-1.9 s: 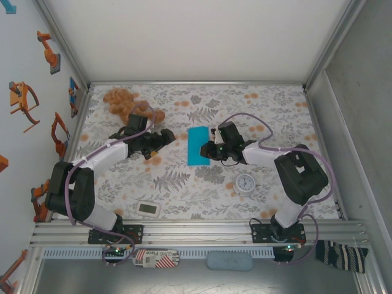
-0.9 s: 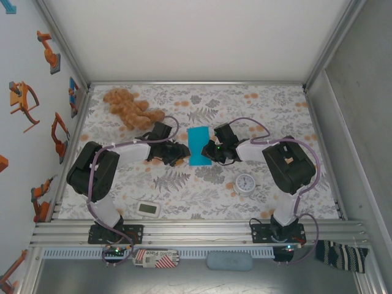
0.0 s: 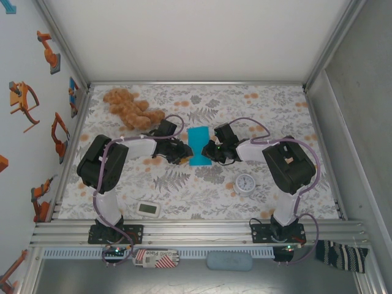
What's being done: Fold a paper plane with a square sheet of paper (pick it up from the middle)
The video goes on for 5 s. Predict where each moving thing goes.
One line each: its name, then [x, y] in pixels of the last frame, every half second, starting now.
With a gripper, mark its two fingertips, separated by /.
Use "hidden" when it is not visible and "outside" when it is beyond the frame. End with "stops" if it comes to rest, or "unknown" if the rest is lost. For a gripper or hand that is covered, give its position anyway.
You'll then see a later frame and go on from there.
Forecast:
blue folded paper: [199, 146] [199, 146] [200, 145] [201, 145] [200, 145] [200, 145] [200, 145] [199, 145] [198, 147] [197, 150] [194, 155]
robot's left gripper: [189, 160]/[193, 157] [191, 158]/[195, 155] [191, 153]/[194, 151] [192, 149]/[193, 149] [192, 147]/[192, 147] [193, 148]/[193, 148] [193, 148]/[193, 148] [193, 148]/[193, 148] [191, 148]/[194, 146] [177, 140]/[184, 135] [191, 146]/[195, 144]
robot's right gripper: [203, 154]/[205, 155] [203, 154]/[205, 155] [203, 154]/[205, 155] [203, 153]/[206, 155] [200, 143]/[217, 145] [191, 162]/[207, 149] [195, 160]/[204, 150] [196, 158]/[199, 154] [196, 158]/[197, 158] [193, 164]/[193, 164] [192, 171]/[192, 171]

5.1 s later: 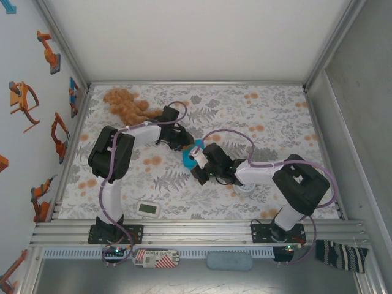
robot's left gripper: [191, 147]/[194, 145] [190, 149]/[194, 147] [190, 149]/[194, 147] [191, 149]/[194, 147] [190, 147]/[193, 146] [187, 147]/[190, 146] [188, 149]/[190, 148] [188, 149]/[190, 147] [182, 142]/[186, 140] [186, 154]/[187, 153] [194, 162]/[195, 161]
robot's right gripper: [192, 171]/[192, 171] [193, 167]/[193, 167] [198, 165]/[198, 165] stops

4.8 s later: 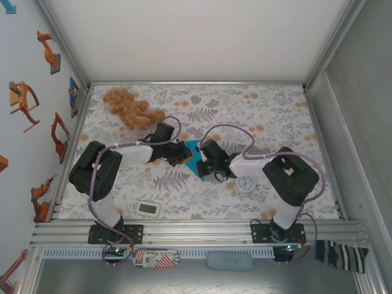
robot's left gripper: [192, 158]/[193, 157] [193, 164]/[194, 163] [192, 165]/[193, 164] [192, 166]/[193, 165] [192, 162]/[194, 161] [189, 148]/[191, 147] [189, 151]/[191, 150] [189, 151]/[191, 150] [189, 151]/[191, 150] [187, 147]/[191, 146] [192, 162]/[194, 160]

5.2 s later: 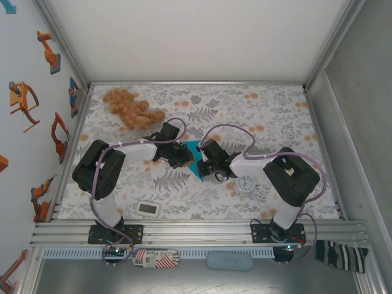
robot's right gripper: [199, 167]/[199, 167] [199, 167]/[199, 167] [199, 167]/[199, 167] [200, 161]/[205, 160] [202, 158]/[205, 158] [197, 163]/[197, 163] stops

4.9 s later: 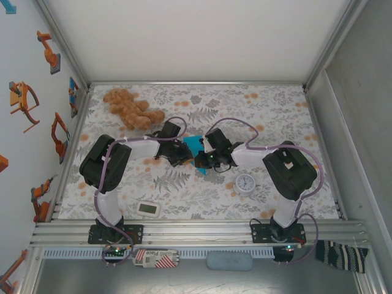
robot's right gripper: [195, 164]/[195, 164] [197, 168]/[197, 168] [199, 168]/[199, 168] [199, 168]/[199, 168] [203, 171]/[204, 171] [206, 166]/[206, 166] [195, 167]/[195, 167] [197, 168]/[198, 168] [200, 170]/[200, 169] [207, 177]/[207, 177] [202, 165]/[202, 165]

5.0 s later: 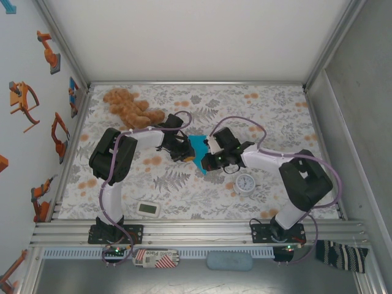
blue folded paper: [198, 151] [198, 151] [200, 151] [200, 151] [195, 148] [197, 150] [197, 150] [197, 150] [196, 149] [195, 148] [191, 147]
robot's left gripper: [193, 159]/[194, 158] [193, 158]/[195, 157] [196, 159]/[198, 159] [196, 161]/[198, 161] [183, 151]/[184, 150] [171, 142]/[175, 141] [177, 152]/[183, 148] [186, 154]/[192, 150] [191, 151]/[196, 148] [193, 152]/[195, 151] [186, 148]/[187, 147]
robot's right gripper: [202, 166]/[202, 166] [201, 167]/[201, 167] [201, 167]/[201, 167] [201, 167]/[201, 167] [201, 166]/[201, 166] [200, 153]/[200, 153] [199, 155]/[200, 156] [200, 154]/[202, 155] [204, 155]/[204, 155] [205, 157]/[205, 157] [206, 150]/[211, 151]

